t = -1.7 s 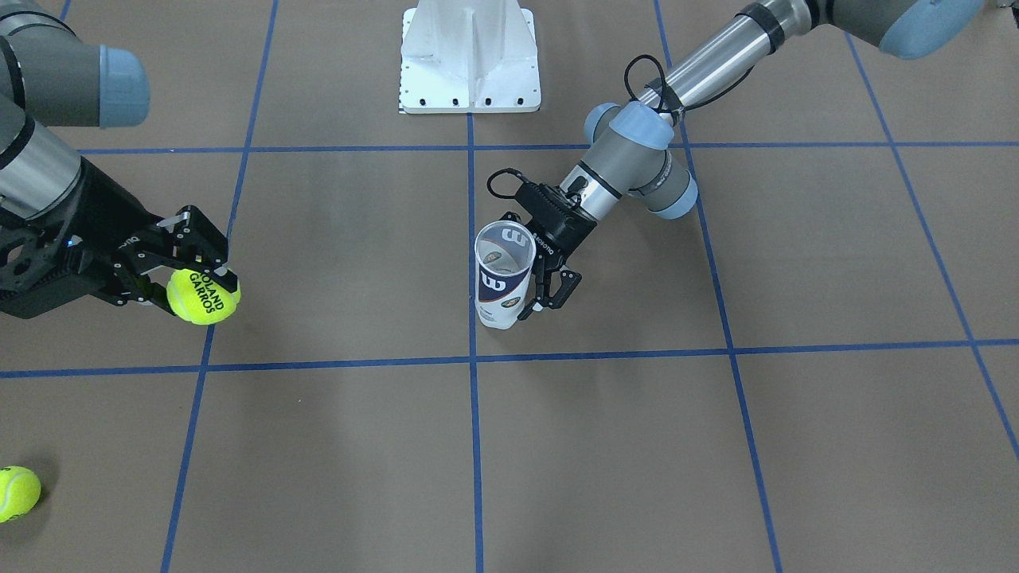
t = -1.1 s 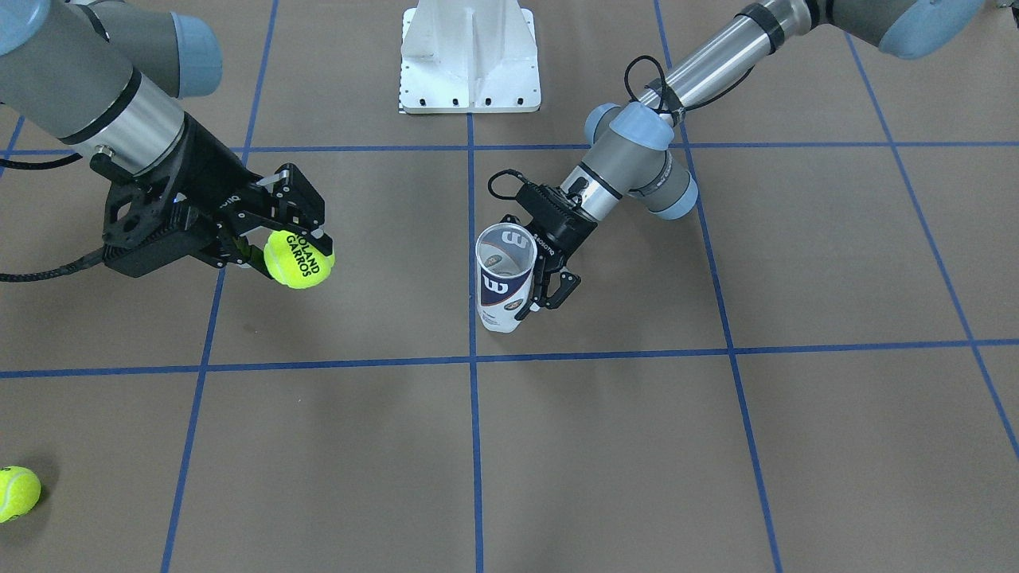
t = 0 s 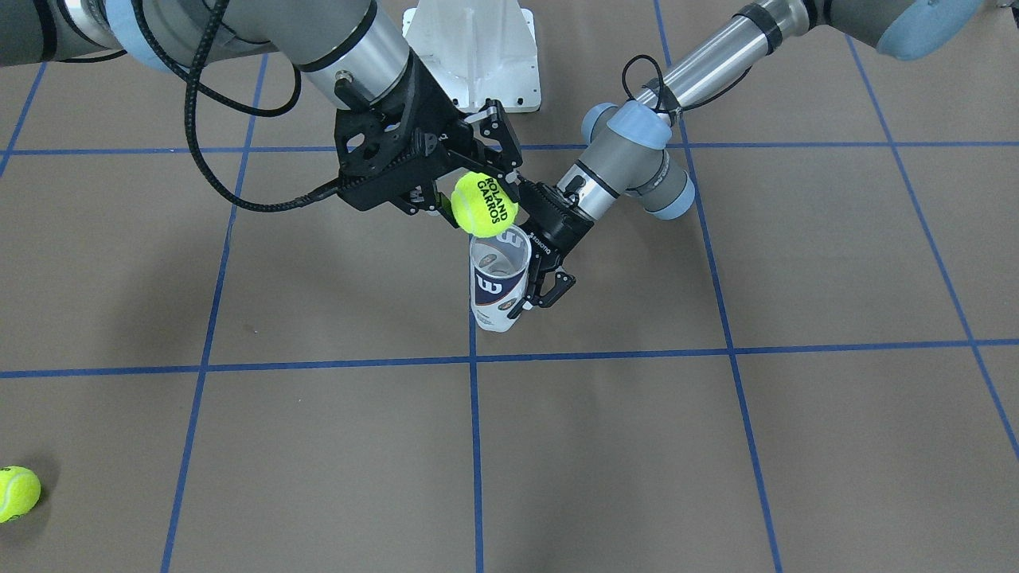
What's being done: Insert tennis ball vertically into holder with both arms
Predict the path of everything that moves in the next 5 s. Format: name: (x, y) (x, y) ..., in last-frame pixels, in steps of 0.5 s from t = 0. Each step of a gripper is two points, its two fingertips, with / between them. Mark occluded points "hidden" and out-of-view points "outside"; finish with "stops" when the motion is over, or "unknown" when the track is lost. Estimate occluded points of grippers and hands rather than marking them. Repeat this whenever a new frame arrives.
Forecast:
yellow tennis ball with black lettering: (484, 204) (501, 221) (512, 234) (511, 241) (510, 247) (507, 258) (504, 271) (501, 284) (501, 295) (500, 307) (500, 307)
robot's right gripper: (516, 203)/(464, 225) (533, 219)/(481, 239) (542, 239)/(490, 257) (540, 247)/(489, 263) (539, 249)/(488, 264) (530, 243)/(480, 259) (528, 243)/(477, 258) (536, 235)/(466, 257) (537, 231)/(468, 254) (536, 230)/(467, 252) (510, 229)/(438, 248)

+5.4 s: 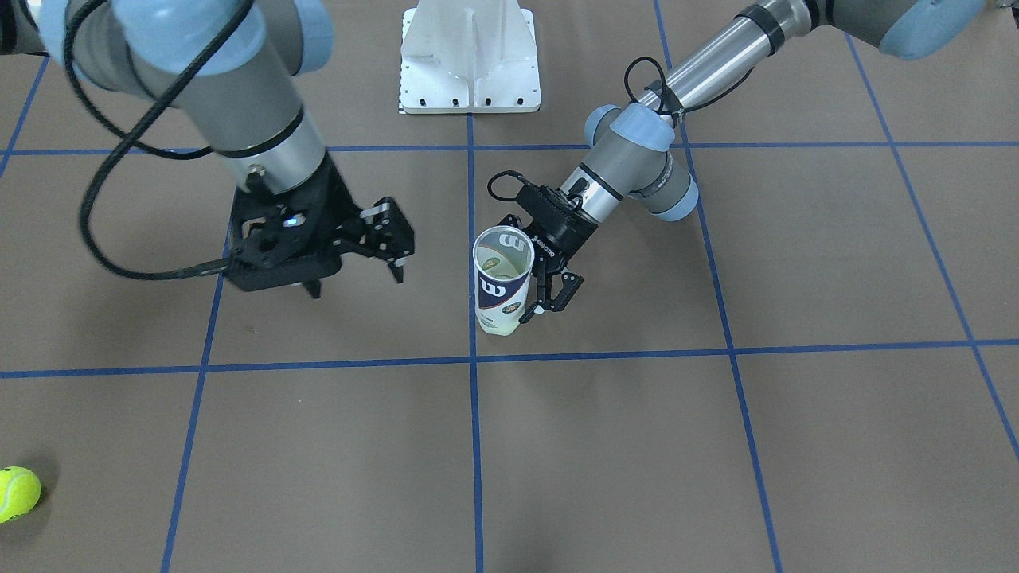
yellow tennis ball: (13, 493) (13, 493) (13, 493) (13, 493) (13, 493) (13, 493) (13, 493) (64, 481) (129, 464) (194, 448) (302, 367)
robot's right gripper: (387, 287)/(310, 301) (154, 390)/(61, 408) (20, 461)/outside (14, 464)/outside (22, 464)/outside (32, 472)/outside (39, 480)/outside (34, 492)/outside (47, 537)/outside (219, 453)/(156, 463) (368, 333)/(310, 342)

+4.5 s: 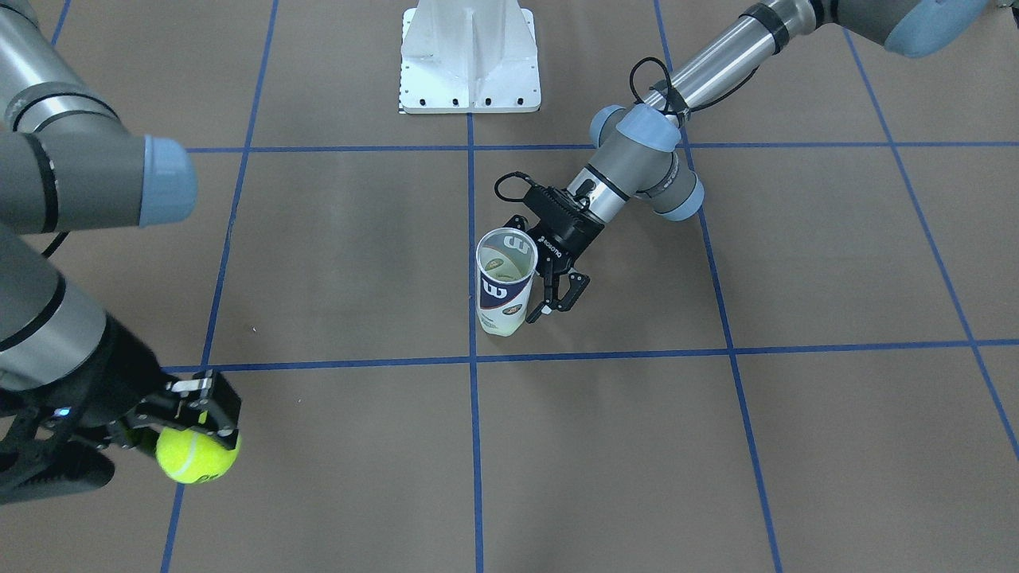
yellow tennis ball: (197, 447) (307, 363) (402, 295) (463, 266) (505, 250) (504, 262) (504, 273) (503, 282) stops
robot's left gripper: (527, 320)/(489, 281) (524, 318)/(485, 279) (518, 316)/(480, 276) (517, 316)/(479, 276) (519, 316)/(481, 277) (521, 317)/(483, 277) (522, 317)/(484, 278) (523, 318)/(485, 279) (543, 308)/(504, 268) (602, 292)/(562, 251) (707, 320)/(653, 281)
robot's right gripper: (228, 446)/(165, 455) (373, 329)/(315, 338) (448, 283)/(390, 295) (517, 256)/(463, 267) (537, 241)/(486, 253) (538, 238)/(488, 248) (544, 231)/(473, 246) (545, 224)/(472, 239) (541, 221)/(468, 236) (506, 219)/(428, 232) (347, 259)/(272, 266)

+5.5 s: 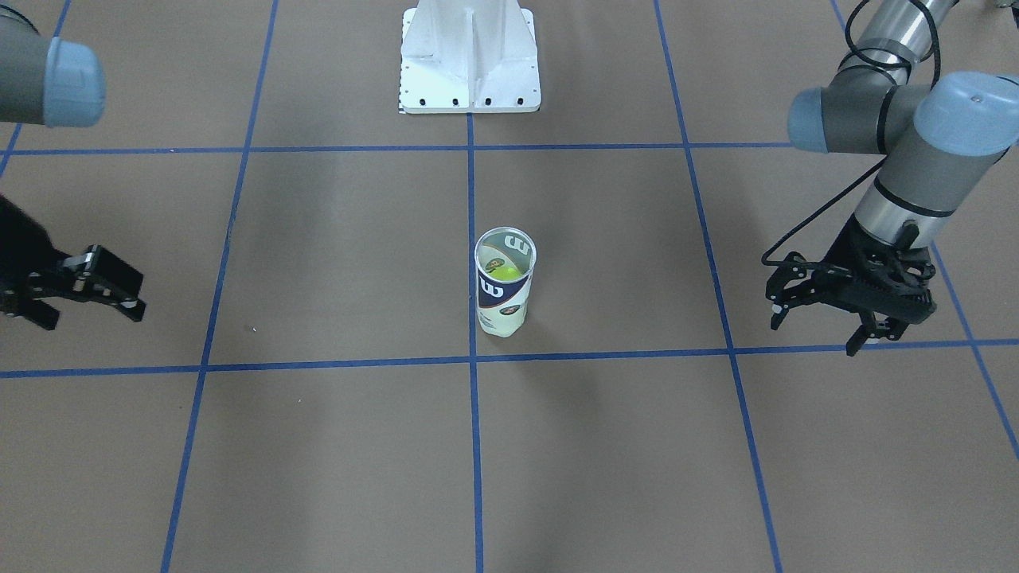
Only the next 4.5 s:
robot's left gripper: (843, 349)/(774, 324) (979, 336)/(903, 323) outside outside outside outside stops
robot's right gripper: (141, 315)/(59, 323) outside outside outside outside outside outside outside outside outside

